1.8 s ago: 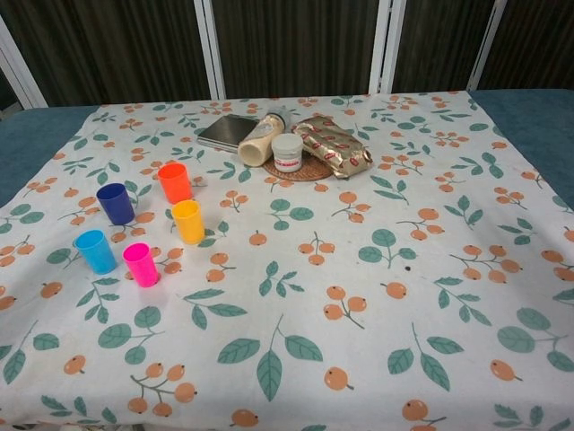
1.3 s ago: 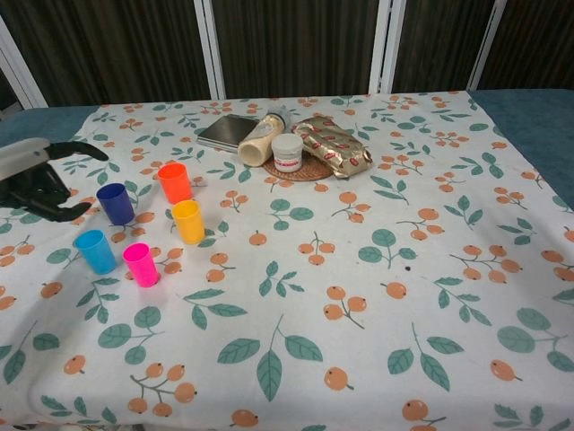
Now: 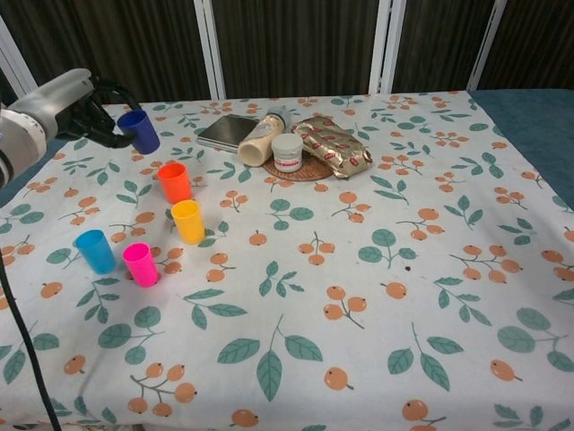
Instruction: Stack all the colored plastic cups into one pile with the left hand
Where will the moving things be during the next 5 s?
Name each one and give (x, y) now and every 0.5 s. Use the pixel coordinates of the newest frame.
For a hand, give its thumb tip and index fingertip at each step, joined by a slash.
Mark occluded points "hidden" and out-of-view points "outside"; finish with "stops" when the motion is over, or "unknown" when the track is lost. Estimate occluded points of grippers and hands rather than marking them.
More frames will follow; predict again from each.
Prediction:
dark blue plastic cup: (139, 132) (167, 153) (172, 173) (175, 181) stops
yellow plastic cup: (188, 222) (188, 222) (188, 222) (188, 222) (188, 221) (188, 206) (172, 151) (171, 158) (174, 181) stops
left robot hand: (136, 135)/(140, 110) (165, 156)/(170, 133) (178, 182)/(186, 142) (193, 209)/(203, 155) (192, 231)/(202, 202) (191, 213)/(196, 186) (176, 157)/(177, 131) (168, 158)/(171, 115) (163, 173)/(170, 109) (82, 260)/(107, 191) (94, 268)/(111, 240)

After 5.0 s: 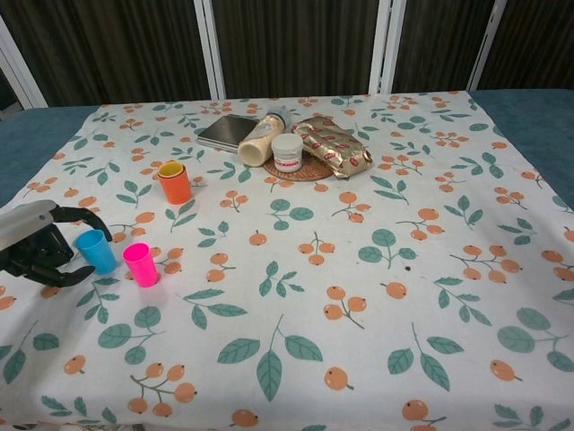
light blue plastic cup: (96, 251) (107, 221) (158, 134) (168, 158) (173, 180) stops
pink plastic cup: (141, 265) (141, 265) (141, 265) (141, 265) (141, 265) (141, 265) (141, 265) (141, 261) (149, 218) (167, 145) (169, 155)
left robot hand: (94, 268)/(111, 240) (110, 232)/(119, 210) (162, 144)/(163, 115) (174, 165)/(173, 134) (169, 174)/(174, 118) (150, 194)/(167, 123) (141, 256)/(161, 204) (144, 272)/(158, 246) (154, 225)/(161, 207) (174, 150)/(176, 134) (175, 159)/(177, 141)

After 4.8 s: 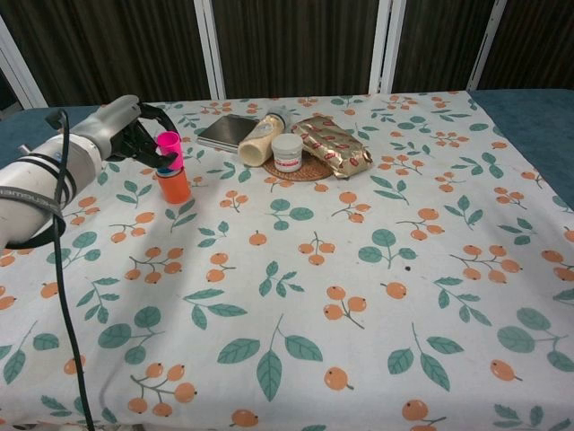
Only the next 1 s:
pink plastic cup: (170, 151) (167, 161) (171, 178)
left robot hand: (178, 155)/(178, 137) (172, 165)/(174, 146) (167, 154)/(169, 96)

